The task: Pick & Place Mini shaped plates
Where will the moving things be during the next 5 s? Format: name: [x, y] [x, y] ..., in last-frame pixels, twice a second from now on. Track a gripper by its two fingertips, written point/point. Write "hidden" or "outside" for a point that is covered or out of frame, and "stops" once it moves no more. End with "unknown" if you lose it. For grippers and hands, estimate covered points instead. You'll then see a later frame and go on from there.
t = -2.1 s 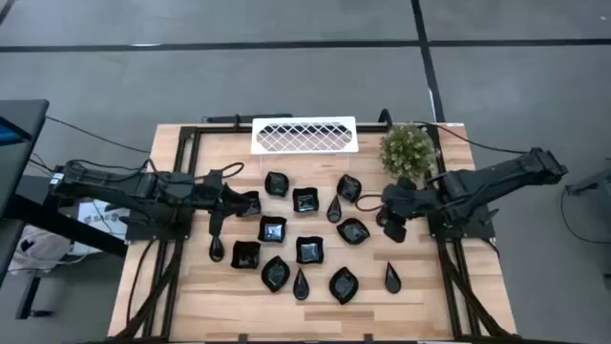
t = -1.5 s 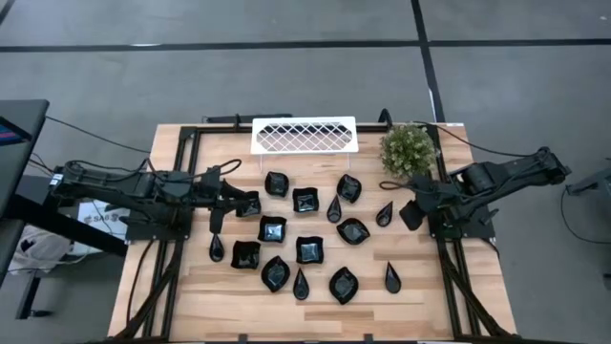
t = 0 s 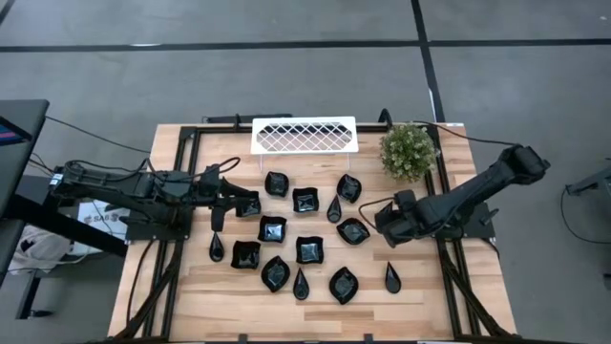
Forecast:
black teardrop dish: hidden hidden hidden hidden hidden hidden [362, 205] [349, 172] [337, 141] [338, 133] [339, 136]
robot's right gripper: [392, 217]/[397, 216] [385, 215]/[391, 213] [388, 214]/[397, 211] [386, 218]/[393, 216] [387, 218]/[389, 217] [383, 219]/[383, 219] [380, 213]/[380, 213] [356, 182]/[356, 182] [340, 135]/[340, 135] stops

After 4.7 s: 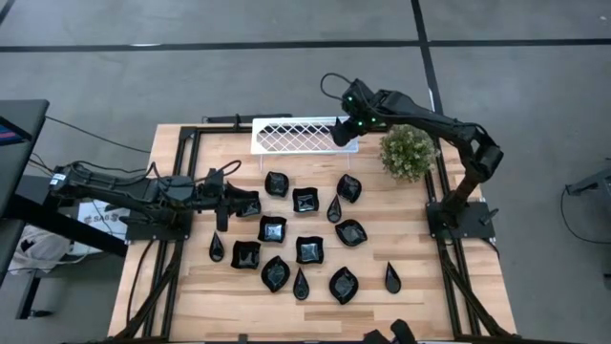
black teardrop dish: [340, 133] [339, 138] [331, 143] [323, 149] [324, 146] [329, 140] [338, 137] stops
robot's right gripper: [344, 132]/[344, 132] [342, 135]/[345, 133] [332, 122]/[335, 119] [316, 140]/[319, 138] [326, 135]/[326, 135] [335, 130]/[335, 130] [344, 124]/[344, 124] [343, 136]/[347, 133] stops

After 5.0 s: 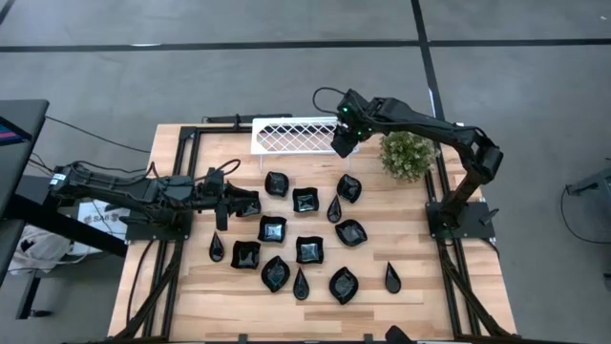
robot's left gripper: [254, 194]/[255, 199] [254, 194]/[255, 199] [254, 194]/[255, 199] [254, 194]/[255, 199] [254, 194]/[255, 199] [254, 194]/[255, 199] [254, 194]/[255, 199] [248, 195]/[249, 200] [248, 195]/[249, 200] [253, 213]/[253, 218] [270, 241]/[268, 245]
robot's right gripper: [343, 140]/[348, 135] [344, 140]/[348, 136] [344, 141]/[347, 138] [346, 138]/[346, 137] [348, 133]/[349, 133] [346, 132]/[348, 131] [345, 128]/[350, 125] [354, 116]/[360, 112] [377, 153]/[382, 146] [389, 221]/[391, 214] [392, 269]/[396, 264]

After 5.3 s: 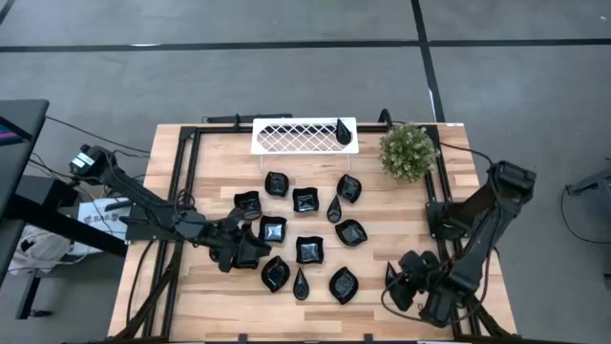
black teardrop dish: [392, 279] [392, 279] [392, 279] hidden hidden hidden [372, 237] [352, 193] [350, 141] [347, 131] [343, 129]
robot's left gripper: [271, 250]/[269, 254] [269, 248]/[267, 252] [270, 246]/[267, 250] [270, 246]/[268, 250] [270, 247]/[268, 250] [270, 247]/[268, 250] [270, 244]/[268, 249] [270, 231]/[268, 236] [252, 194]/[251, 199] [254, 180]/[254, 185] [254, 179]/[254, 184]
robot's right gripper: [395, 281]/[400, 276] [395, 280]/[400, 275] [392, 274]/[397, 269] [393, 276]/[398, 271] [393, 273]/[394, 272] [390, 266]/[390, 266] [375, 229]/[375, 229] [354, 187]/[354, 187] [352, 135]/[352, 135] [343, 125]/[343, 125] [344, 128]/[344, 128]

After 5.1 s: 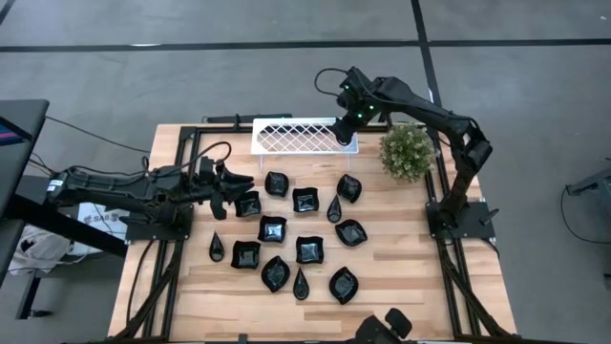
robot's left gripper: [254, 179]/[254, 184] [254, 179]/[254, 184] [254, 179]/[254, 184] [252, 198]/[254, 203] [232, 238]/[232, 243] [227, 256]/[228, 261] [225, 263]/[228, 268] [224, 261]/[228, 266] [209, 249]/[216, 253] [208, 245]/[214, 248] [211, 251]/[217, 253]
robot's right gripper: [344, 128]/[344, 128] [345, 126]/[347, 125] [343, 119]/[345, 117] [339, 126]/[341, 124] [333, 170]/[334, 166] [334, 197]/[335, 193] [340, 225]/[341, 222] [349, 249]/[350, 245] [345, 254]/[346, 250] stops

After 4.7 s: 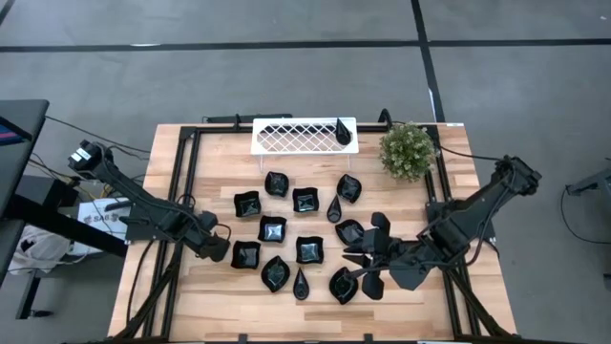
robot's left gripper: [212, 248]/[217, 251] [212, 251]/[217, 253] [219, 260]/[223, 263] [207, 259]/[212, 261] [207, 253]/[213, 255] [209, 253]/[215, 256] [215, 246]/[219, 249] [213, 237]/[217, 240] [211, 242]/[215, 246] [211, 248]/[215, 253] [212, 253]/[214, 254]

